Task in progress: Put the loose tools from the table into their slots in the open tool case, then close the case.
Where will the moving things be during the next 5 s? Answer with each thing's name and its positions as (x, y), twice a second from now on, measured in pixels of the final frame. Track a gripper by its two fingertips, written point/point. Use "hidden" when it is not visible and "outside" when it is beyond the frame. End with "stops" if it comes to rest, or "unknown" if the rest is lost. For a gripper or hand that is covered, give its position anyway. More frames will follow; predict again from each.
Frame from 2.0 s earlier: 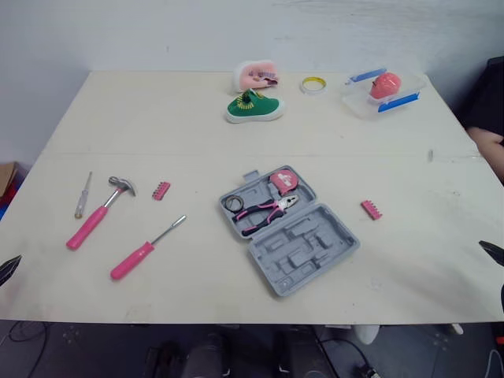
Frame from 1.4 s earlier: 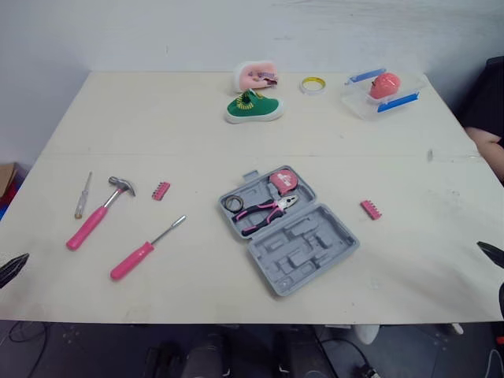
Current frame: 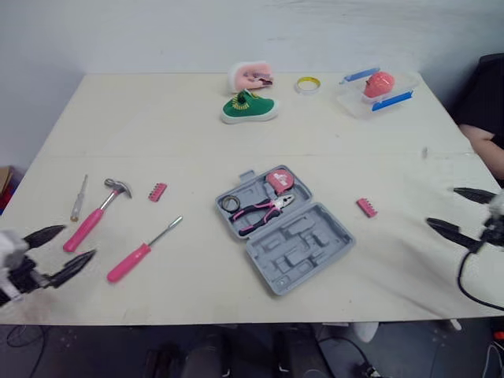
grey tool case: (283, 229) (287, 229) (288, 229) (289, 230) (283, 232) (272, 234) stops
clear tester screwdriver: (80, 199) (87, 195) (88, 194) (89, 193) (89, 193) (88, 194) (89, 193) (89, 194) (83, 197) (87, 195) (86, 186)
pink-handled hammer: (98, 213) (105, 209) (106, 208) (107, 208) (106, 208) (106, 208) (107, 208) (106, 208) (101, 212) (104, 210) (106, 208)
left gripper: (66, 226)/(97, 250) (184, 234)/(186, 237) (237, 241)/(239, 244) (245, 241)/(247, 243) (240, 232)/(242, 234) (198, 221)/(205, 227) (125, 213)/(144, 226) (67, 207)/(95, 225) outside (31, 203)/(65, 203) (41, 196)/(69, 196)
right gripper: (426, 220)/(453, 189) (355, 191)/(357, 187) (323, 195)/(325, 191) (321, 203)/(324, 199) (317, 216)/(320, 212) (333, 233)/(341, 225) (389, 244)/(408, 224) (434, 252)/(461, 222) outside (383, 223)/(415, 187) (375, 227)/(404, 188)

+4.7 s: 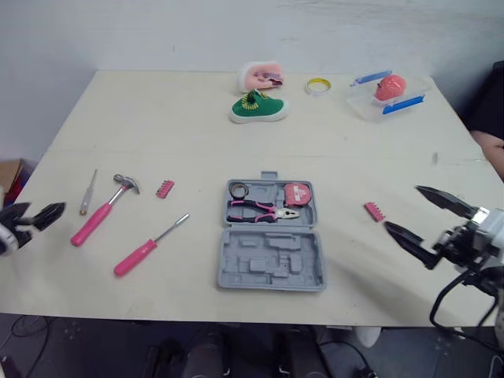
clear tester screwdriver: (88, 194) (85, 181) (82, 169) (79, 156) (176, 179) (255, 225) (264, 233) stops
left gripper: (31, 203)/(65, 203) (47, 191)/(71, 192) (62, 178)/(77, 180) (78, 165)/(83, 169) (176, 177)/(178, 183) (251, 222)/(251, 230) (260, 229)/(259, 236) (262, 229)/(260, 236) (264, 226)/(262, 242) (269, 219)/(268, 246) (282, 210)/(283, 229)
right gripper: (383, 223)/(415, 187) (369, 229)/(396, 190) (354, 235)/(377, 192) (339, 242)/(358, 195) (349, 246)/(369, 202) (345, 248)/(364, 204) (339, 247)/(359, 205) (338, 252)/(358, 209) (341, 261)/(361, 219) (345, 268)/(365, 227) (347, 270)/(366, 229)

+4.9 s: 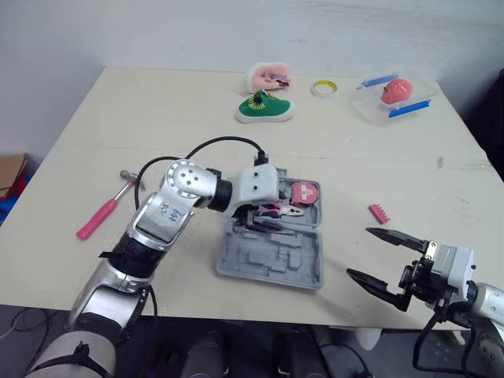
clear tester screwdriver: (266, 232) (266, 232) (265, 232) (267, 232) (268, 234) (269, 235) (265, 235) (261, 235) stops
pink-handled hammer: (111, 203) (111, 204) (111, 204) (114, 205) (118, 207) (119, 208) (114, 210) (108, 211) (106, 212) (101, 215) (104, 211)
pink bit holder: hidden hidden (170, 187) (172, 188) (175, 189) (176, 191) (172, 191) (168, 191) (166, 192) stops
left gripper: (282, 209)/(283, 228) (280, 217)/(281, 230) (278, 226)/(279, 232) (277, 228)/(278, 233) (276, 228)/(277, 233) (257, 224)/(261, 231) (170, 205)/(186, 219) (82, 185)/(111, 207) (0, 227)/(17, 243) (12, 220)/(34, 234) (64, 207)/(92, 218)
right gripper: (346, 270)/(365, 229) (349, 268)/(370, 228) (351, 266)/(375, 226) (351, 265)/(376, 225) (350, 264)/(375, 224) (358, 264)/(384, 225) (397, 268)/(428, 234) (437, 272)/(472, 242) (476, 288)/(502, 256) (455, 282)/(488, 249) (392, 255)/(421, 219)

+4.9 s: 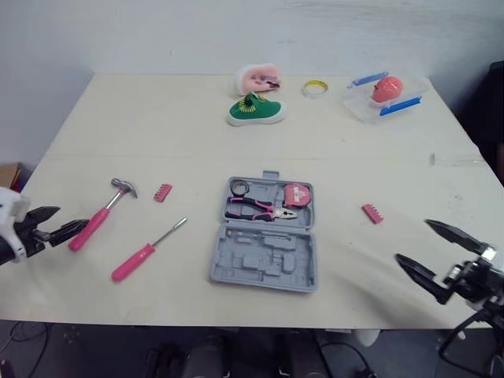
pink-handled hammer: (103, 213) (107, 204) (111, 194) (115, 184) (167, 205) (218, 226) (270, 246) stops
pink bit holder: (162, 193) (164, 191) (165, 190) (167, 188) stops
left gripper: (61, 208)/(90, 220) (76, 201)/(99, 212) (92, 194)/(109, 203) (108, 187)/(119, 195) (159, 204)/(166, 214) (210, 222)/(212, 232) (261, 239)/(259, 250) (262, 239)/(260, 251) (266, 231)/(265, 254) (265, 219)/(267, 237) (269, 228)/(271, 239)
right gripper: (395, 256)/(424, 220) (379, 253)/(405, 214) (362, 250)/(385, 207) (346, 247)/(365, 201) (343, 252)/(362, 206) (341, 257)/(359, 211) (339, 261)/(356, 217) (345, 277)/(361, 232) (356, 295)/(372, 250) (357, 293)/(373, 249) (354, 287)/(371, 243)

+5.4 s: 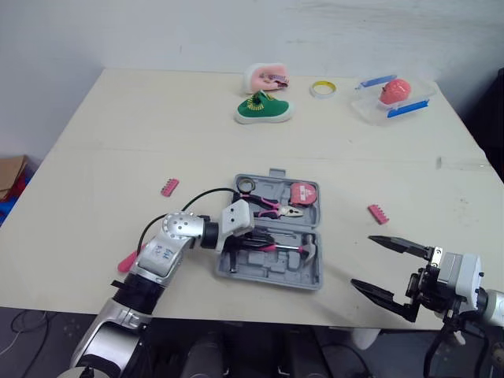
pink bit holder: (169, 187) (175, 187) (180, 193) (176, 192) (175, 190) (169, 191) (165, 192) stops
left gripper: (273, 239)/(275, 243) (277, 240)/(279, 244) (278, 245)/(279, 250) (275, 230)/(276, 235) (180, 187)/(194, 220) (18, 216)/(55, 229) (0, 218)/(35, 230) (70, 209)/(95, 229) (118, 191)/(144, 206) (143, 189)/(170, 198) (154, 191)/(168, 198)
right gripper: (350, 281)/(368, 237) (350, 278)/(368, 235) (350, 279)/(369, 237) (371, 271)/(394, 230) (429, 265)/(460, 228) (497, 270)/(502, 240) (487, 271)/(502, 240) (426, 251)/(451, 215) (370, 230)/(400, 190) (343, 231)/(372, 189) (339, 232)/(367, 191)

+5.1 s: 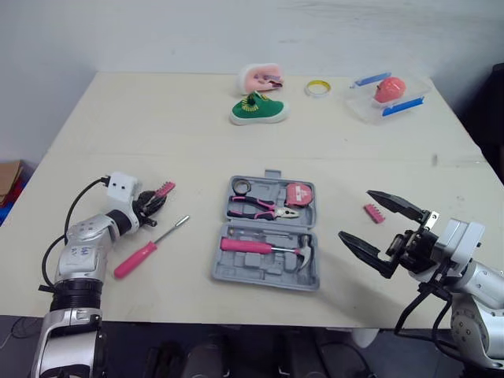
pink bit holder: (165, 190) (161, 195) (149, 214) (152, 213) (149, 214) (154, 212) (152, 213) (151, 204) (182, 224) (222, 244) (238, 248)
left gripper: (156, 191)/(166, 198) (154, 197)/(162, 202) (139, 215)/(148, 221) (121, 210)/(136, 228) (141, 208)/(153, 228) (146, 206)/(158, 225) (146, 209)/(154, 221) (146, 200)/(152, 211) (179, 217)/(180, 231) (219, 237)/(217, 250) (235, 243)/(232, 254)
right gripper: (339, 232)/(367, 191) (338, 233)/(365, 191) (335, 239)/(361, 198) (328, 232)/(353, 188) (328, 235)/(354, 193) (335, 239)/(360, 197) (336, 240)/(361, 199) (338, 242)/(362, 199) (337, 256)/(354, 209) (332, 270)/(343, 220) (328, 278)/(338, 228)

